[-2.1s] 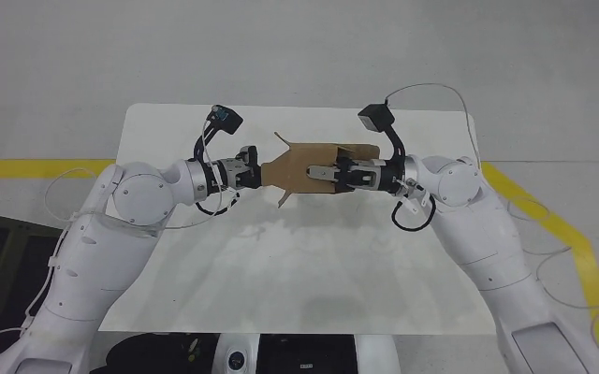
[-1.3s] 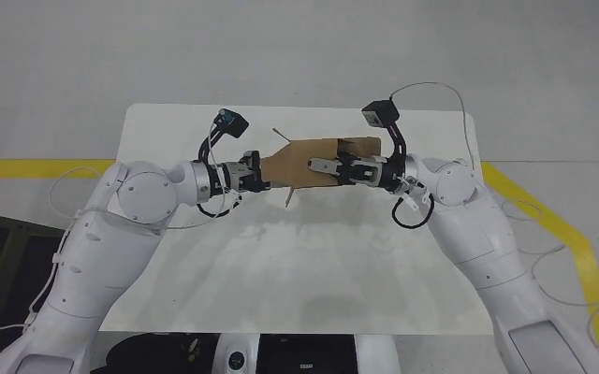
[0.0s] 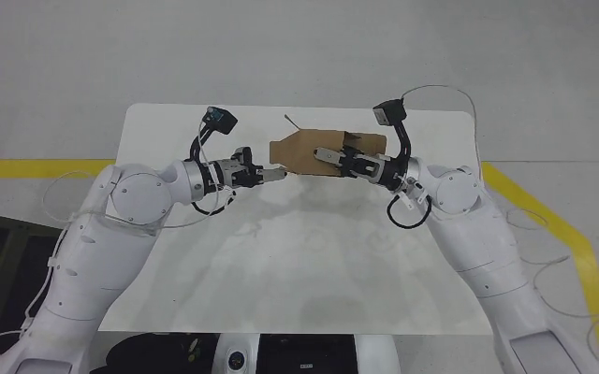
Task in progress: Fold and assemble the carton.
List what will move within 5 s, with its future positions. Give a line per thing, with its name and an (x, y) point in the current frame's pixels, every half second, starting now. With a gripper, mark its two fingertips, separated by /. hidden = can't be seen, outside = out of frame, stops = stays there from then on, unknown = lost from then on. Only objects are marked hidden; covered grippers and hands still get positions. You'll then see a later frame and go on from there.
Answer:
brown cardboard carton: (324, 153) (320, 162) (315, 170) (318, 177) (320, 195) (318, 200) (316, 192) (316, 185) (316, 179) (319, 177) (322, 174)
robot's left gripper: (250, 157)/(285, 174) (252, 163)/(287, 182) (255, 166)/(289, 185) (261, 168)/(295, 189) (246, 157)/(281, 170) (254, 159)/(289, 172) (253, 162)/(288, 177) (253, 164)/(288, 180) (248, 164)/(281, 178) (243, 165)/(274, 179) (250, 165)/(284, 179)
robot's right gripper: (314, 152)/(314, 152) (301, 172)/(301, 172) (304, 171)/(304, 171) (306, 173)/(306, 173) (317, 193)/(318, 193) (304, 206)/(304, 206) (304, 188)/(304, 188) (298, 186)/(298, 186) (309, 175)/(309, 175) (321, 168)/(321, 168) (313, 169)/(313, 169)

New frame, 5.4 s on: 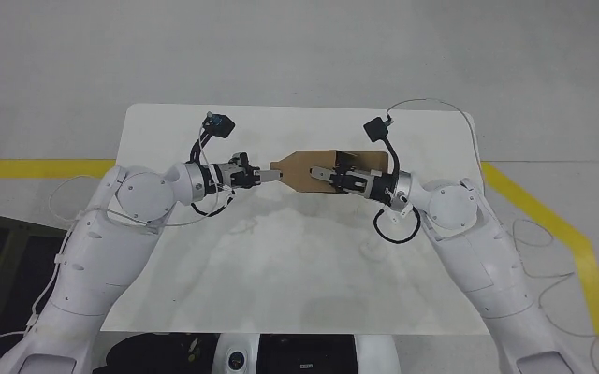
brown cardboard carton: (324, 172) (318, 174) (312, 176) (311, 176) (311, 177) (309, 180) (308, 180) (308, 180) (310, 180) (312, 182) (314, 183)
robot's left gripper: (247, 163)/(281, 175) (246, 163)/(280, 173) (253, 165)/(283, 176) (262, 169)/(289, 181) (259, 167)/(285, 177) (262, 172)/(281, 183) (269, 173)/(283, 183) (272, 173)/(286, 184) (275, 174)/(289, 185) (267, 175)/(279, 185) (273, 177)/(283, 191)
robot's right gripper: (309, 171)/(310, 171) (300, 174)/(300, 174) (292, 176)/(292, 176) (289, 177)/(289, 177) (293, 176)/(293, 176) (291, 180)/(291, 180) (289, 180)/(289, 180) (289, 180)/(289, 180) (291, 180)/(291, 179) (299, 183)/(299, 183) (294, 186)/(294, 186)

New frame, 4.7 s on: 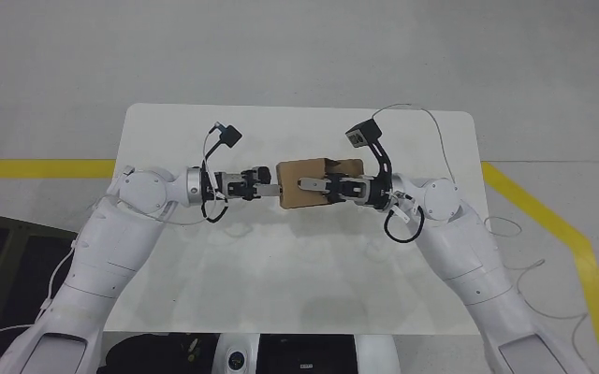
brown cardboard carton: (313, 182) (315, 183) (317, 183) (319, 183) (308, 194) (306, 198) (307, 199) (306, 198) stops
robot's left gripper: (269, 178)/(281, 191) (275, 177)/(285, 192) (262, 168)/(274, 180) (245, 148)/(271, 176) (232, 148)/(263, 178) (237, 153)/(272, 190) (253, 152)/(285, 199) (253, 144)/(282, 193) (238, 153)/(262, 205) (236, 153)/(260, 205) (248, 160)/(257, 216)
robot's right gripper: (298, 183)/(298, 183) (292, 187)/(291, 187) (299, 179)/(299, 179) (300, 181)/(300, 181) (285, 185)/(294, 190) (290, 198)/(311, 200) (311, 203)/(325, 200) (315, 206)/(328, 200) stops

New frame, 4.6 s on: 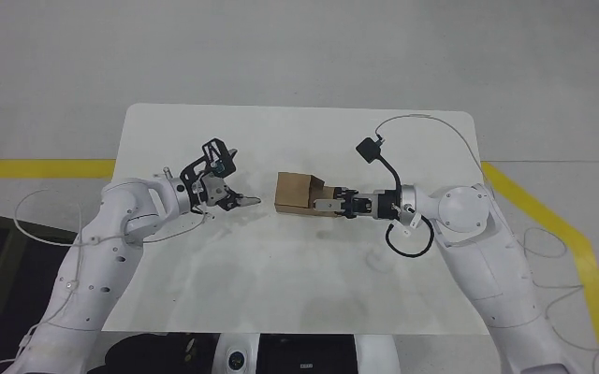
robot's left gripper: (234, 152)/(259, 204) (254, 163)/(261, 220) (271, 165)/(271, 222) (278, 161)/(279, 216) (284, 165)/(283, 219) (287, 167)/(285, 222) stops
robot's right gripper: (315, 206)/(328, 200) (315, 206)/(328, 200) (312, 205)/(323, 201) (324, 214)/(324, 214) (317, 210)/(317, 210) (306, 203)/(306, 203) (296, 201)/(296, 201) (310, 201)/(310, 201) (324, 191)/(324, 191) (316, 201)/(316, 201) (308, 206)/(308, 206)

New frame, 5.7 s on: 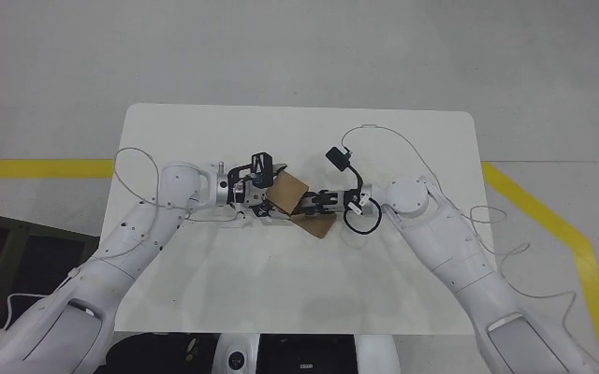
robot's right gripper: (299, 203)/(299, 203) (297, 197)/(298, 197) (308, 195)/(308, 195) (324, 189)/(324, 189) (321, 217)/(321, 217) (307, 197)/(307, 198) (298, 197)/(298, 197) (295, 195)/(295, 195) (303, 194)/(303, 194) (339, 206)/(344, 208) (330, 211)/(338, 215)

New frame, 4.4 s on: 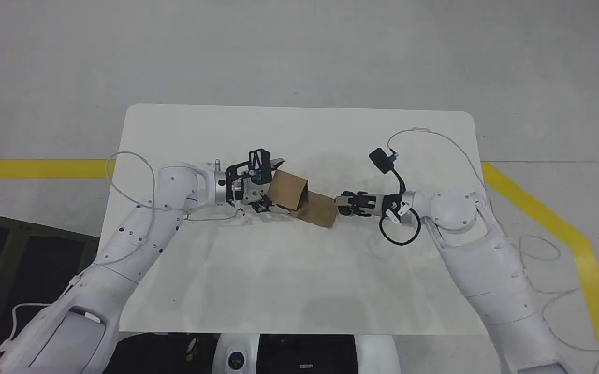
robot's right gripper: (334, 201)/(337, 202) (333, 212)/(341, 216) (321, 210)/(328, 214) (312, 209)/(317, 213) (304, 204)/(308, 208) (306, 191)/(310, 194) (304, 191)/(308, 194) (304, 194)/(308, 197) (301, 197)/(305, 198) (298, 195)/(304, 197) (307, 204)/(307, 204)

